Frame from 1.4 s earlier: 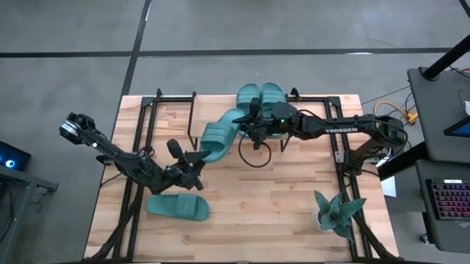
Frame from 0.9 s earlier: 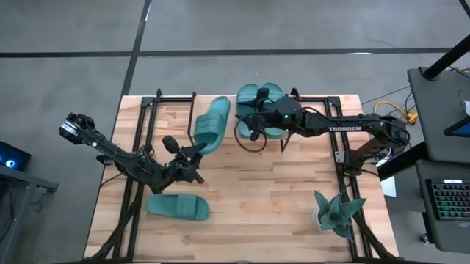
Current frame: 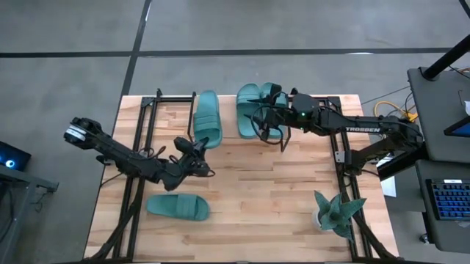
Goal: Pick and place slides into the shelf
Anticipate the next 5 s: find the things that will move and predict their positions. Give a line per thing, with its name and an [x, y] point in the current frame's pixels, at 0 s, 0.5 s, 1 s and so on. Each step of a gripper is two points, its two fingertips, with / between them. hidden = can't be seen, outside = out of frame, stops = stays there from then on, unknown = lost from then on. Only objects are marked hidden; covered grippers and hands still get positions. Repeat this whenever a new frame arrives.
robot's left gripper: [208, 139]/[209, 140] [209, 137]/[210, 137] [206, 141]/[206, 141] [205, 139]/[206, 143] [204, 138]/[206, 144] [200, 139]/[203, 146] [198, 141]/[200, 147] [195, 141]/[198, 148] [194, 150]/[197, 158] [187, 172]/[187, 181] [179, 189]/[182, 195]
robot's right gripper: [244, 113]/[247, 101] [244, 114]/[246, 102] [244, 115]/[247, 103] [244, 116]/[247, 103] [244, 116]/[247, 103] [244, 116]/[247, 104] [245, 118]/[247, 106] [246, 118]/[247, 106] [246, 118]/[247, 106] [244, 128]/[244, 115] [243, 137]/[243, 125]

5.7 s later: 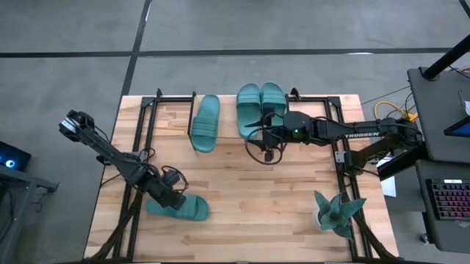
teal slide sandal: [178, 207] [180, 207] [182, 206] [187, 196] [192, 182] [198, 183] [200, 185] [200, 185] [200, 185] [200, 183] [207, 172]
robot's left gripper: [174, 199]/[180, 203] [183, 201]/[188, 205] [186, 203]/[191, 206] [190, 204]/[190, 204] [193, 186]/[193, 186] [198, 189]/[198, 189] [199, 190]/[199, 190] [199, 190]/[199, 190] [199, 191]/[199, 191] [199, 190]/[198, 191] [187, 174]/[183, 184]
robot's right gripper: [245, 139]/[245, 127] [245, 136]/[246, 125] [246, 137]/[246, 125] [245, 138]/[245, 126] [246, 172]/[243, 161] [244, 199]/[241, 196] [227, 199]/[223, 198] [226, 201]/[221, 200] [223, 198]/[219, 197] [221, 198]/[220, 197] [222, 191]/[221, 190]

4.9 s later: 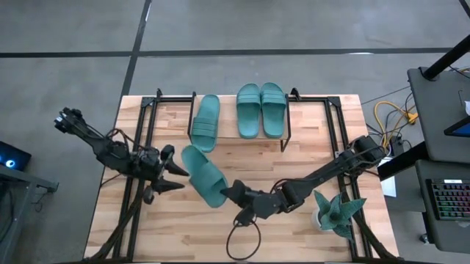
teal slide sandal: [205, 176] [218, 147] [229, 130] [232, 126] [232, 130] stops
robot's left gripper: [188, 175]/[184, 185] [181, 162]/[177, 173] [182, 148]/[183, 159] [175, 144]/[176, 154] [175, 144]/[176, 155] [178, 147]/[179, 157] stops
robot's right gripper: [222, 193]/[221, 192] [229, 171]/[229, 170] [236, 146]/[236, 145] [236, 145]/[236, 144] [233, 149]/[234, 148] [235, 151]/[236, 149] [232, 154]/[232, 153] [233, 153]/[233, 152] [233, 151]/[233, 150] [232, 152]/[233, 146] [236, 155]/[237, 146]

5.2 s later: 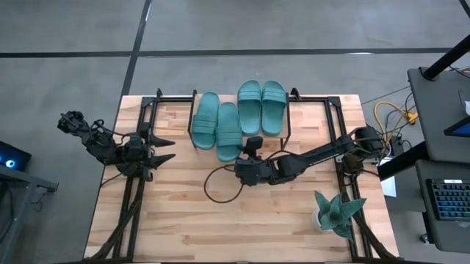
robot's left gripper: [179, 147]/[180, 158] [179, 147]/[180, 158] [179, 148]/[180, 158] [179, 150]/[179, 161] [179, 149]/[179, 159] [179, 147]/[180, 157] [177, 146]/[178, 156] [178, 147]/[179, 158] [186, 165]/[185, 176] [188, 153]/[188, 163] [186, 152]/[186, 156]
robot's right gripper: [236, 156]/[237, 147] [233, 161]/[235, 152] [234, 158]/[237, 148] [257, 167]/[258, 161] [284, 168]/[284, 168] [283, 147]/[283, 147] [297, 150]/[297, 150] [301, 150]/[301, 150] [297, 152]/[297, 152] stops

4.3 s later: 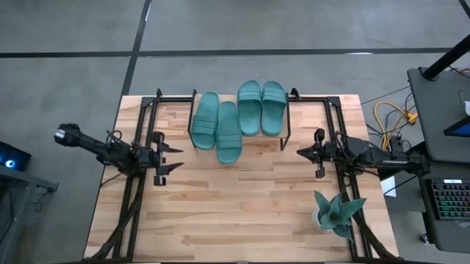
robot's left gripper: [186, 155]/[186, 165] [185, 147]/[186, 154] [186, 156]/[186, 157] [186, 161]/[186, 161] stops

